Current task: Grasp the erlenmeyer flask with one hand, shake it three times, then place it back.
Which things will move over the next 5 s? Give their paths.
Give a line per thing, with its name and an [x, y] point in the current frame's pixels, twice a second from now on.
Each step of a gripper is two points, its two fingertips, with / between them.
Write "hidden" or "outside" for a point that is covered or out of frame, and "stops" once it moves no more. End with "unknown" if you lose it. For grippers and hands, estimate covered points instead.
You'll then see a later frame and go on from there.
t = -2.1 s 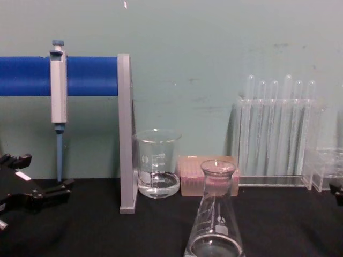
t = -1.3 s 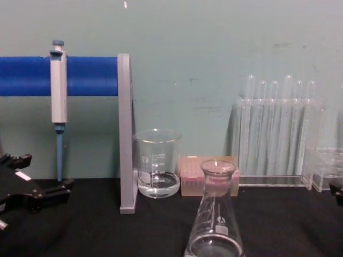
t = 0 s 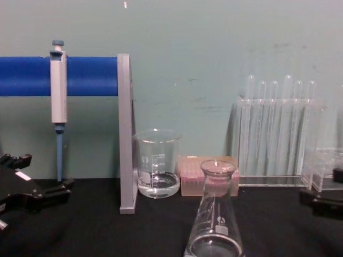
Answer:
glass erlenmeyer flask: [215, 220] [215, 220] [215, 220] [215, 220] [215, 220] [215, 220] [215, 220] [215, 220] [217, 217] [223, 195] [229, 158]
robot's right gripper: [306, 193]/[339, 172] [263, 202]/[295, 177] [229, 205]/[260, 179] [203, 198]/[235, 174] [189, 195]/[221, 172] [184, 195]/[217, 172] [186, 194]/[218, 171] [191, 190]/[212, 174] [194, 187]/[209, 177] [201, 164]/[216, 155] [211, 113]/[227, 106]

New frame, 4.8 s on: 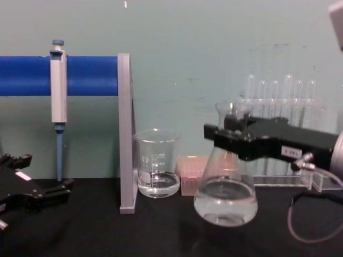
glass erlenmeyer flask: [228, 169] [232, 141] [233, 143] [234, 146] [232, 148] [232, 149] [229, 151] [214, 160] [192, 180] [180, 201] [180, 200]
robot's right gripper: [208, 133]/[224, 125] [213, 100]/[230, 92] [214, 100]/[232, 93] [215, 103]/[232, 97] [213, 105]/[230, 98] [213, 106]/[230, 99] [210, 107]/[227, 100] [194, 114]/[211, 106] [165, 131]/[181, 118] [146, 152]/[161, 135] [141, 164]/[155, 144]

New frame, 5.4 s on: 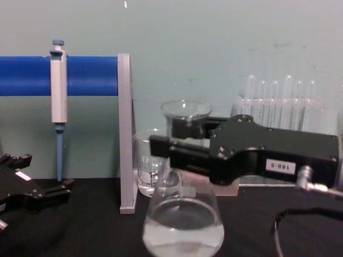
glass erlenmeyer flask: [184, 187] [220, 160] [257, 148] [283, 144] [271, 149] [250, 157] [228, 165] [201, 188] [182, 208] [189, 199] [222, 170]
robot's right gripper: [153, 141]/[170, 125] [197, 116]/[214, 106] [239, 107]/[257, 100] [268, 104]/[287, 98] [279, 105]/[298, 100] [262, 107]/[281, 101] [214, 120]/[231, 111] [170, 141]/[186, 128] [146, 164]/[162, 145] [154, 153]/[170, 137] [197, 124]/[215, 115]

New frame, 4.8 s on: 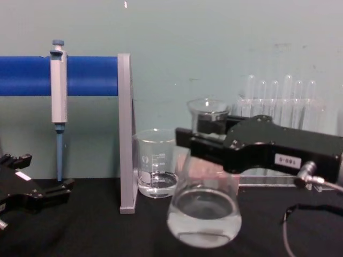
glass erlenmeyer flask: [205, 178] [247, 156] [275, 148] [286, 146] [287, 146] [265, 153] [238, 165] [224, 179] [215, 197] [210, 208] [209, 215]
robot's right gripper: [179, 133]/[196, 121] [226, 115]/[244, 108] [258, 108]/[277, 102] [275, 106]/[293, 101] [275, 106]/[294, 101] [249, 112]/[267, 106] [219, 121]/[237, 114] [203, 135]/[220, 127] [196, 154]/[212, 146] [190, 169]/[206, 161] [187, 179]/[203, 171]

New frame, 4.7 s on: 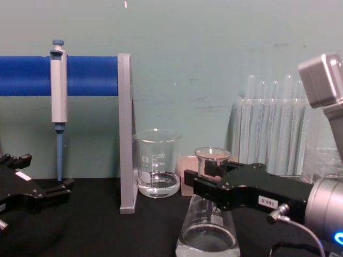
glass erlenmeyer flask: [209, 211] [209, 218] [209, 220] stops
robot's right gripper: [188, 173]/[205, 164] [187, 182]/[203, 173] [187, 186]/[203, 177] [187, 189]/[203, 179] [183, 194]/[208, 180] [178, 197]/[214, 177] [186, 201]/[220, 179] [218, 210]/[248, 184] [254, 185]/[287, 163] [283, 143]/[324, 135] [276, 164]/[317, 157]

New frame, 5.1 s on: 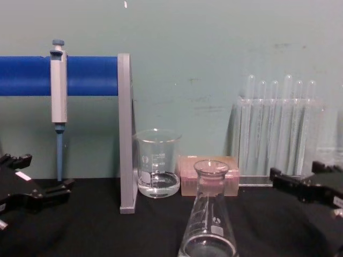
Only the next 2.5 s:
robot's right gripper: [274, 170]/[315, 163] [269, 187]/[310, 179] [270, 191]/[310, 182] stops

